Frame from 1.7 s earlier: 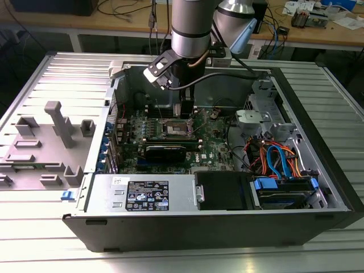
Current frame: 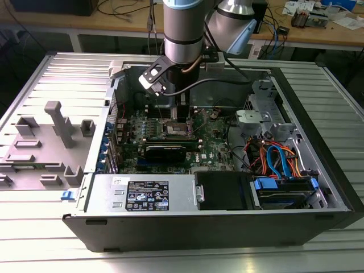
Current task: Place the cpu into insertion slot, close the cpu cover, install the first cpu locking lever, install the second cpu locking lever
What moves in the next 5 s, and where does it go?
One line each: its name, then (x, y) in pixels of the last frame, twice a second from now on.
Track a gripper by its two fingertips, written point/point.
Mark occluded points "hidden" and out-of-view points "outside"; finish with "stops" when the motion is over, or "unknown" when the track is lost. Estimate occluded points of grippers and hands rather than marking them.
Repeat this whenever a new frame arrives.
silver square CPU: (179, 114) (179, 114) (179, 114) (178, 114) (178, 116) (176, 119) (176, 123) (176, 125) stops
gripper: (181, 121)/(181, 109) (181, 121)/(181, 109) (181, 121)/(180, 109) (181, 121)/(180, 109) (180, 124)/(179, 112) (178, 127)/(177, 115) (177, 130)/(177, 118) (177, 132)/(177, 120) stops

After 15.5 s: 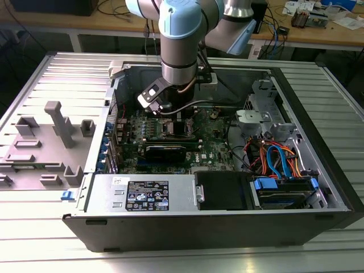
gripper: (178, 136)/(178, 123) (178, 136)/(177, 122) (178, 135)/(178, 121) (178, 135)/(178, 121) (178, 135)/(178, 121) (178, 135)/(178, 122) (178, 135)/(178, 121) (178, 129)/(178, 120) (178, 125)/(178, 125) stops

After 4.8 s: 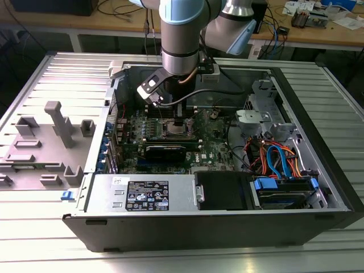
gripper: (178, 125)/(178, 125) (178, 125)/(178, 125) (178, 125)/(178, 124) (179, 120)/(179, 120) (179, 117)/(179, 117) (179, 116)/(179, 116) (179, 116)/(179, 116) (180, 117)/(180, 116) (182, 116)/(182, 116) (182, 113)/(182, 113) (182, 111)/(182, 111)

